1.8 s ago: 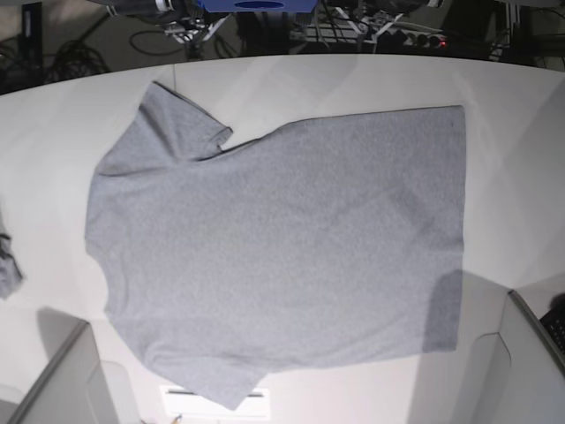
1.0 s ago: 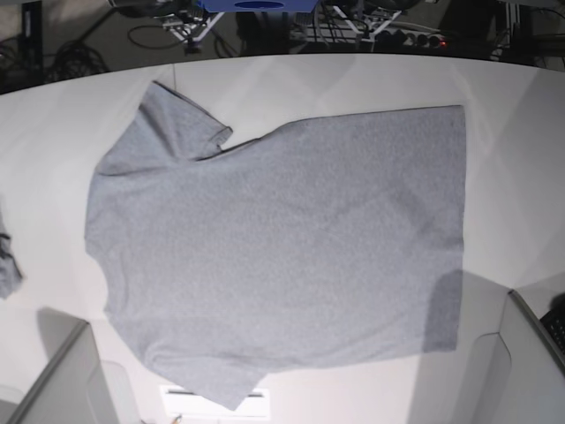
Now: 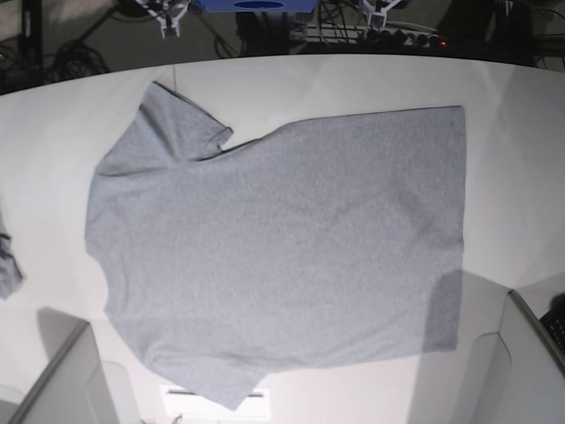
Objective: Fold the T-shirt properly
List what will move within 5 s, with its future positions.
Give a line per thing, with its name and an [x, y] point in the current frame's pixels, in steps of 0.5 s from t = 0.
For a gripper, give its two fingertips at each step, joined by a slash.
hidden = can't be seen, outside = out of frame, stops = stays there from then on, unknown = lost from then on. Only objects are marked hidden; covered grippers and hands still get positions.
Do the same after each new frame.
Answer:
robot's left gripper: outside outside outside [458, 53]/[457, 52] [482, 77]/[477, 78] [496, 80]/[463, 83] [502, 95]/[477, 101] [499, 97]/[475, 105] [479, 97]/[461, 109] [477, 111]/[460, 124] [479, 107]/[462, 120]
robot's right gripper: [177, 6]/[177, 6] outside [94, 20]/[93, 20] [57, 91]/[57, 91] [120, 129]/[117, 127] [140, 142]/[132, 132] [142, 126]/[131, 109] [158, 125]/[145, 109] [155, 108]/[155, 108] [159, 106]/[158, 106] [124, 121]/[112, 104]

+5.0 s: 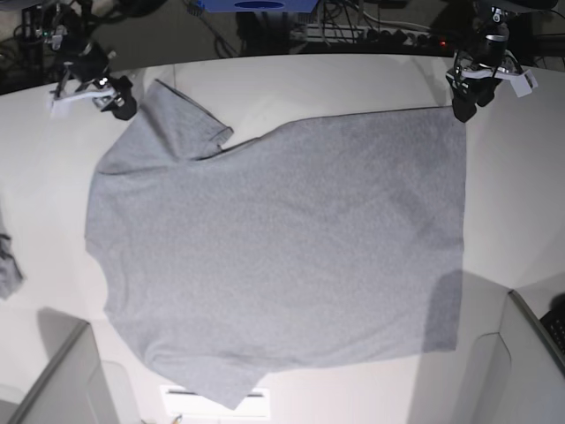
grey T-shirt: [277, 246] [277, 246] [277, 246] [277, 246] [277, 242] [276, 236] [275, 231] [275, 219] stops
robot's left gripper: [479, 107]/[462, 120] [480, 107]/[463, 120] [485, 107]/[468, 120] [479, 107]/[464, 121] [466, 119]/[452, 133] [445, 121]/[445, 121] [452, 115]/[452, 115] [450, 98]/[448, 99] [449, 115]/[448, 116] [448, 135]/[447, 135] [448, 132]/[446, 133]
robot's right gripper: [124, 121]/[112, 104] [118, 151]/[109, 133] [138, 147]/[130, 134] [141, 137]/[140, 137] [138, 136]/[138, 136] [137, 135]/[136, 135] [135, 114]/[135, 114] [136, 98]/[136, 98] [136, 117]/[136, 116] [145, 147]/[144, 147] [144, 153]/[144, 153]

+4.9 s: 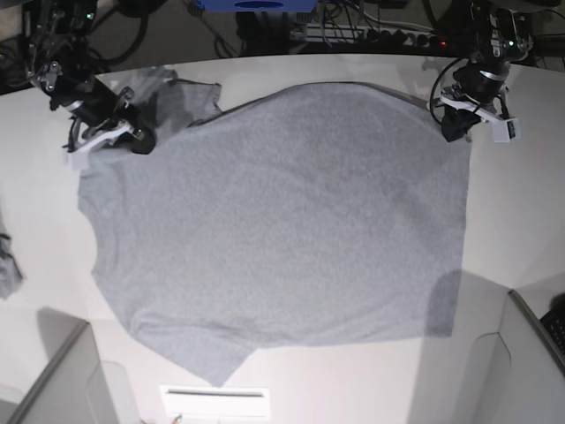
grey T-shirt: [273, 218] [273, 218] [273, 217] [273, 216] [272, 216] [272, 217] [271, 222] [270, 231] [272, 238] [277, 241] [278, 227]
robot's left gripper: [448, 139]/[447, 139] [445, 120]/[443, 120] [445, 109]/[444, 109] [442, 99]/[441, 99] [436, 101]/[435, 101] [437, 107]/[436, 108] [442, 146]/[441, 146] [446, 174]/[445, 174] [453, 180]/[452, 180] [469, 158]/[468, 159] [461, 124]/[459, 125]
robot's right gripper: [144, 156]/[144, 155] [150, 137]/[150, 137] [127, 148]/[126, 148] [142, 138]/[142, 138] [136, 134]/[135, 134] [136, 133]/[135, 132] [137, 168]/[136, 168] [136, 189]/[136, 188] [126, 202]/[126, 201] [122, 204]/[122, 203] [124, 174]/[124, 173]

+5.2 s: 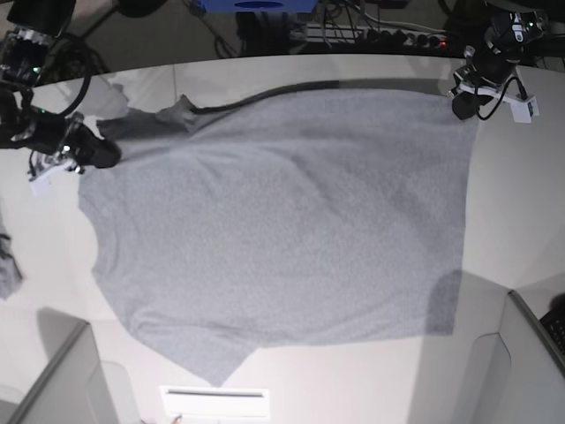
grey T-shirt: [277, 219] [279, 216] [279, 216] [279, 216] [279, 216] [279, 216] [280, 218] [279, 224] [277, 234] [277, 244] [277, 250]
robot's left gripper: [459, 116]/[458, 117] [456, 99]/[455, 100] [469, 107]/[468, 107] [468, 107]/[467, 107] [468, 107]/[467, 107] [468, 106]/[467, 107] [468, 107]/[467, 107] [465, 132]/[464, 133] [462, 145]/[461, 145] [471, 165]/[470, 166] [464, 184]/[463, 185]
robot's right gripper: [111, 167]/[110, 167] [114, 162]/[113, 161] [130, 163]/[130, 163] [131, 163]/[131, 163] [131, 163]/[131, 163] [130, 165]/[130, 165] [126, 170]/[126, 169] [126, 175]/[125, 175] [128, 196]/[128, 195] [135, 217]/[134, 216] [126, 229]/[126, 228]

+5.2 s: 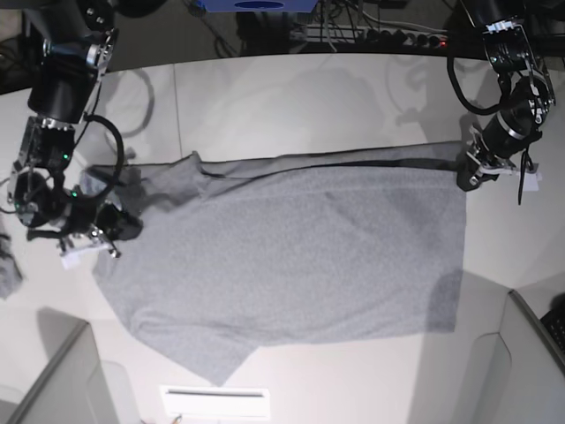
robot's left gripper: [464, 188]/[463, 189] [466, 204]/[466, 205] [472, 210]/[471, 211] [456, 218]/[455, 219] [484, 227]/[463, 247] [478, 157]/[457, 173] [472, 157]/[463, 170] [465, 170]/[457, 183] [464, 171]/[456, 183] [464, 168]/[457, 181] [461, 173]/[460, 174]
robot's right gripper: [132, 237]/[132, 236] [135, 245]/[135, 244] [129, 251]/[129, 250] [131, 256]/[124, 244] [115, 219]/[106, 210] [83, 178]/[79, 166] [85, 163]/[82, 150] [85, 165]/[82, 152] [89, 176]/[87, 163] [88, 192]/[87, 175] [84, 181]/[84, 180]

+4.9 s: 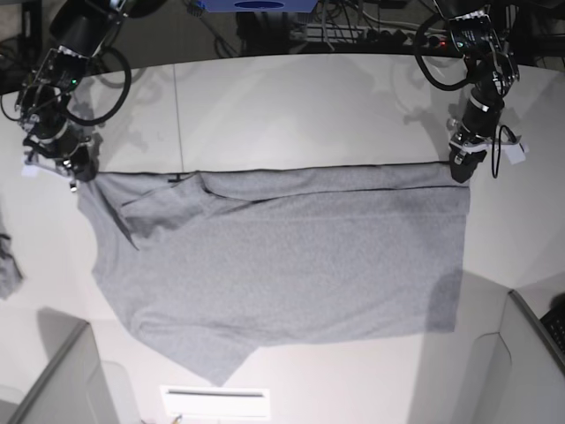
grey T-shirt: [273, 258] [279, 252] [286, 247] [292, 241] [288, 216] [287, 196] [285, 184] [289, 177] [290, 172] stops
robot's left gripper: [462, 171]/[458, 176] [471, 187]/[471, 188] [497, 246]/[496, 247] [483, 172]/[483, 173] [480, 130]/[480, 131] [479, 110]/[478, 111] [483, 112]/[482, 113] [482, 90]/[481, 91] [483, 87]/[482, 88] [483, 88]/[482, 89] [512, 81]/[490, 102]
robot's right gripper: [83, 182]/[83, 179] [77, 205]/[77, 204] [69, 255]/[69, 255] [82, 184]/[82, 184] [85, 136]/[85, 136] [82, 115]/[82, 115] [83, 99]/[83, 99] [84, 98]/[84, 98] [86, 89]/[85, 89] [86, 90]/[85, 89] [53, 103]/[48, 85]

